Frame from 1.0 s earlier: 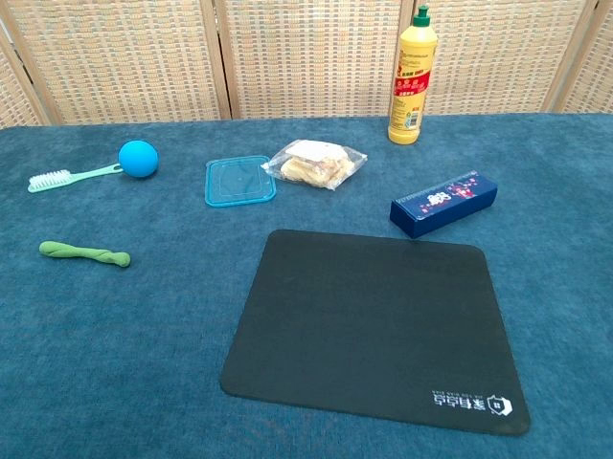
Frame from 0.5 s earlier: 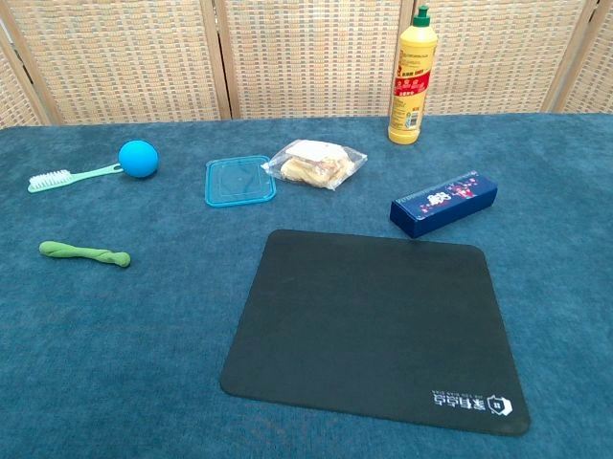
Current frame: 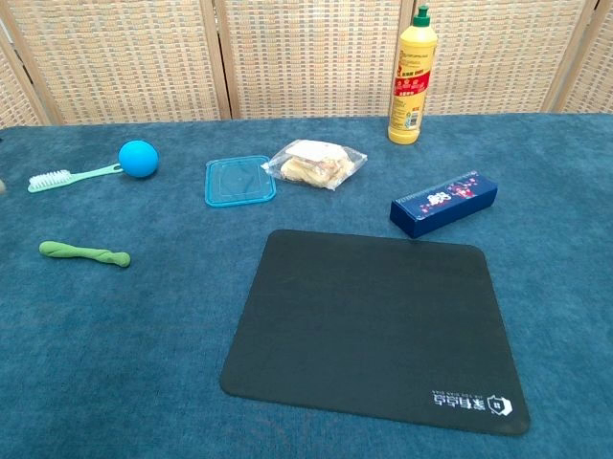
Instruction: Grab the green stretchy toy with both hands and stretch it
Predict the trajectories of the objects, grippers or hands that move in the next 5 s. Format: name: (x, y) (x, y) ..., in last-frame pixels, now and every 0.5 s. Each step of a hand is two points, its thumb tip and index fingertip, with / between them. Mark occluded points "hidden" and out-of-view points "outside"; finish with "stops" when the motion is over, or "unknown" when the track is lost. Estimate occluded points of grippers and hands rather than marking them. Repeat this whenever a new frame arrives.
green stretchy toy: (85, 252) (85, 252) (85, 254) (88, 253) (91, 253) (99, 250) (122, 231) (190, 198) (302, 165) (380, 159) (401, 157)
left robot hand: (0, 228)/(3, 190) (35, 248)/(56, 223) (48, 257)/(63, 238) (53, 255)/(66, 238) (57, 254)/(69, 239) (64, 249)/(75, 235) (88, 238)/(98, 223) (156, 219)/(164, 203) (267, 202)/(272, 186) (338, 199)/(341, 184) (356, 197)/(359, 181)
right robot hand: outside outside outside outside outside outside outside outside (611, 155)/(566, 77) (551, 168)/(501, 99) (504, 169)/(454, 103)

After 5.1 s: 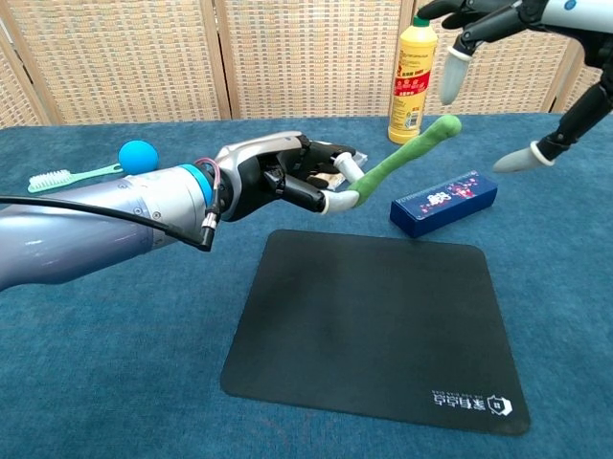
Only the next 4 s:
green stretchy toy: (403, 157) (413, 162) (417, 165) (419, 165) (420, 164) (422, 166) (422, 164) (403, 152) (373, 138)
left robot hand: (357, 196)/(360, 180) (364, 201)/(367, 185) (369, 205)/(372, 190) (371, 207)/(374, 192) (372, 205)/(374, 191) (372, 203)/(375, 188) (357, 202)/(360, 190) (302, 191)/(305, 179) (217, 172)/(221, 161)
right robot hand: (496, 168)/(446, 102) (470, 174)/(426, 115) (450, 160)/(424, 120) (449, 154)/(432, 127) (451, 150)/(439, 133) (457, 151)/(443, 140) (469, 145)/(457, 135) (484, 133)/(471, 122) (509, 118)/(496, 111)

